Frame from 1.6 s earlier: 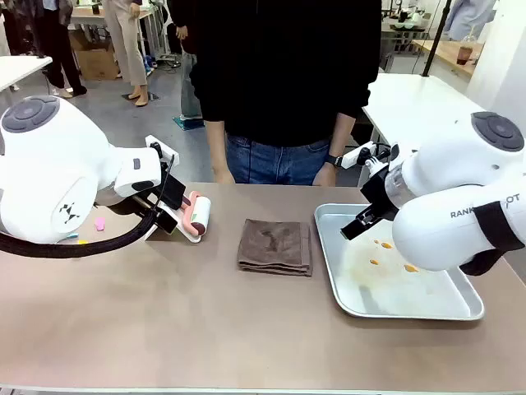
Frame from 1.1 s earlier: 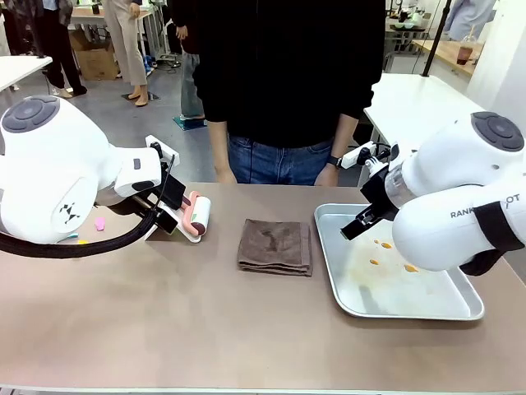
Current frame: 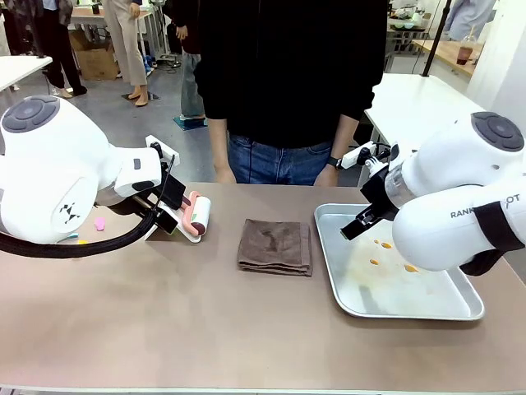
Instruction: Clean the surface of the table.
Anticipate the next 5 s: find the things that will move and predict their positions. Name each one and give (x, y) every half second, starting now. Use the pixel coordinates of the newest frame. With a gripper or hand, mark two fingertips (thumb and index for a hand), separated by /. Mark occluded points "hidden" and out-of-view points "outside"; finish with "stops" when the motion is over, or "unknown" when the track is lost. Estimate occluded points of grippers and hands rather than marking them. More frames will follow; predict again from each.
hand on the right: (314, 191)/(319, 202) (314, 191)/(319, 202) (314, 190)/(319, 202) (316, 189)/(321, 200) (325, 185)/(328, 196) (321, 189)/(326, 201) (318, 189)/(323, 201) (318, 190)/(323, 201) (318, 190)/(323, 202) (317, 190)/(322, 202) outside
robot's left gripper: (171, 232)/(143, 213) (172, 222)/(144, 204) (87, 193)/(61, 185) outside/(1, 167) outside outside/(1, 184) outside/(12, 174) (56, 114)/(58, 146) (108, 151)/(87, 170) (115, 160)/(88, 171) (141, 163)/(111, 178)
robot's right gripper: (370, 215)/(343, 233) (375, 206)/(347, 222) (423, 198)/(401, 204) outside/(517, 173) outside outside outside outside/(520, 139) (406, 172)/(378, 158) (336, 199)/(305, 202) (314, 213)/(280, 212)

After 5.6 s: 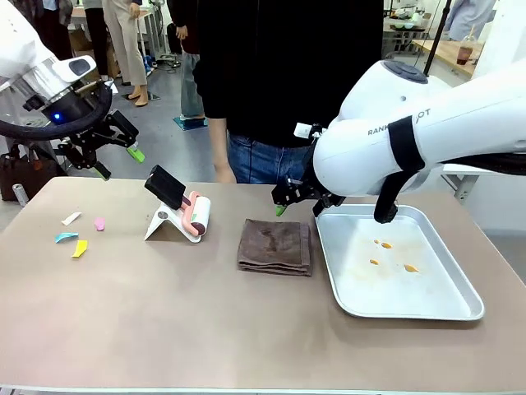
robot's left gripper: (142, 163)/(111, 178) (152, 168)/(123, 186) (164, 173)/(138, 195) (169, 180)/(145, 202) (178, 173)/(158, 197) (178, 173)/(159, 196) (177, 170)/(158, 194) stops
robot's right gripper: (313, 214)/(278, 211) (315, 226)/(279, 222) (310, 233)/(275, 227) (306, 233)/(271, 227) (307, 241)/(271, 235) (306, 243)/(270, 236) (312, 243)/(274, 237) (310, 245)/(274, 240) stops

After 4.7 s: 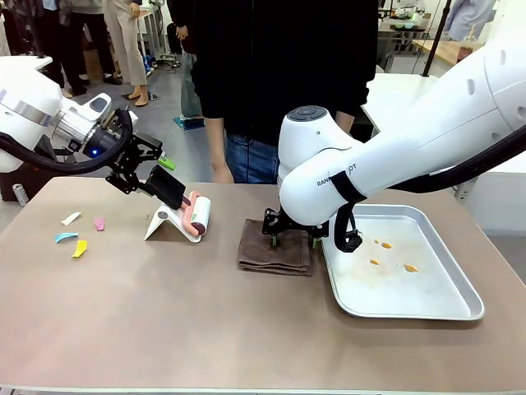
pink lint roller with black handle: (181, 202) (181, 202) (181, 202) (181, 201) (181, 199) (179, 192) (174, 173) (148, 163) (70, 155) (21, 161) (2, 163)
folded brown cloth: (275, 247) (274, 248) (275, 248) (276, 247) (276, 247) (273, 246) (267, 237) (275, 192) (382, 212) (471, 215) (504, 216)
robot's left gripper: (174, 170)/(156, 194) (175, 172)/(157, 194) (172, 181)/(163, 191) (168, 185)/(163, 191) (167, 183)/(163, 189) (167, 180)/(162, 185) (158, 158)/(154, 164) (123, 145)/(122, 153) (44, 136)/(46, 147) outside outside
robot's right gripper: (311, 246)/(276, 243) (308, 248)/(274, 244) (298, 247)/(276, 244) (287, 246)/(282, 245) (286, 246)/(282, 245) (286, 246)/(282, 245) (278, 227)/(274, 226) (284, 182)/(283, 179) (385, 206)/(385, 202) (493, 193)/(495, 188) outside

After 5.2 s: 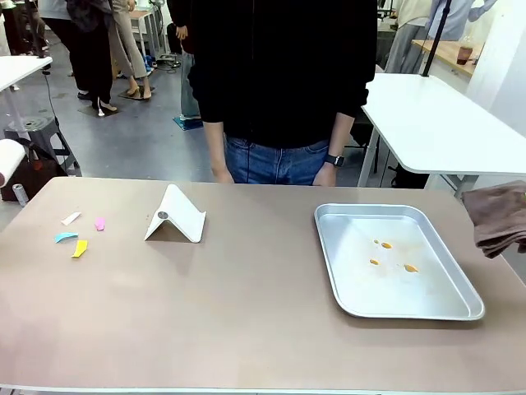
folded brown cloth: (504, 217) (507, 216) (507, 216) (507, 216) (504, 216) (484, 213) (445, 216) (440, 227) (434, 238) (420, 249) (399, 257)
hand on the left: (233, 192)/(228, 203) (233, 192)/(228, 203) (233, 192)/(227, 203) (233, 191)/(227, 203) (233, 191)/(227, 202) (233, 191)/(227, 202) (232, 191)/(227, 202) (232, 191)/(226, 202) (231, 191)/(225, 202) (230, 191)/(224, 203) (223, 193)/(217, 205)
hand on the right: (312, 189)/(317, 201) (312, 184)/(315, 195) (304, 158)/(298, 169) (331, 172)/(346, 192) (342, 176)/(366, 201) (342, 175)/(366, 200) (342, 175)/(365, 200) (340, 175)/(363, 199) (339, 175)/(362, 199) (331, 174)/(349, 194) (302, 174)/(306, 183)
robot's right gripper: (523, 204)/(524, 199) outside outside outside outside (499, 198)/(500, 194) (443, 204)/(440, 201) (446, 217)/(442, 217) (444, 222)/(440, 222) (414, 242)/(410, 242) (385, 255)/(382, 254)

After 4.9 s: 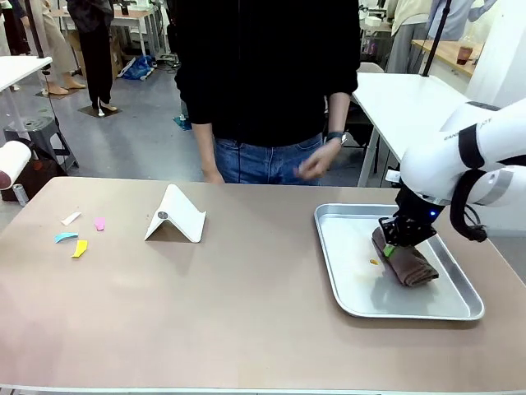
folded brown cloth: (404, 257) (380, 259) (371, 260) (374, 257) (383, 248) (394, 235) (404, 223) (434, 207) (491, 194) (513, 201) (520, 204)
hand on the left: (225, 193)/(219, 204) (212, 195)/(205, 207) (206, 198)/(200, 209) (207, 196)/(201, 207) (217, 193)/(211, 204) (230, 191)/(223, 203) (242, 190)/(236, 201) (239, 190)/(233, 201) (232, 191)/(225, 202) stops
hand on the right: (299, 170)/(302, 178) (313, 190)/(321, 202) (315, 192)/(323, 204) (308, 192)/(314, 203) (309, 191)/(314, 202) (320, 190)/(325, 202) (332, 190)/(337, 202) (322, 190)/(327, 202) (316, 190)/(321, 202) stops
robot's right gripper: (390, 254)/(386, 254) (365, 257)/(362, 256) (353, 260)/(349, 259) (362, 255)/(358, 255) (379, 250)/(376, 250) (403, 246)/(400, 245) (401, 224)/(398, 223) (438, 194)/(438, 191) (508, 181)/(511, 177) outside outside

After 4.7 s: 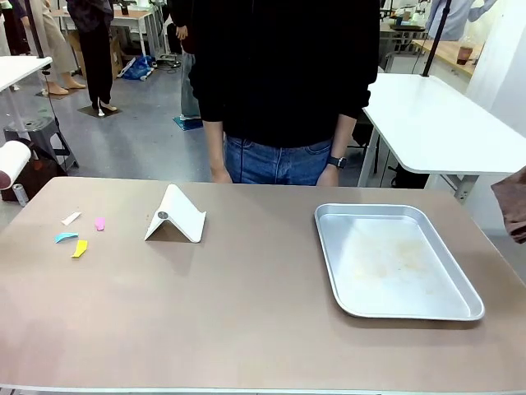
pink lint roller with black handle: (2, 163) (2, 163) (2, 163) (2, 163) (4, 167) (17, 196) (26, 215) (27, 219) (29, 223) (38, 224) (52, 222)
white paper scrap: (71, 218) (71, 218) (71, 218) (71, 218) (71, 218) (71, 218) (71, 218) (71, 218) (71, 218) (79, 214) (92, 208)
blue paper scrap: (66, 236) (66, 236) (66, 236) (66, 236) (66, 236) (66, 236) (65, 236) (65, 236) (64, 235) (73, 232) (89, 226)
robot's left gripper: outside outside outside outside outside outside outside outside outside (9, 214)/(8, 221) (36, 216)/(34, 222)

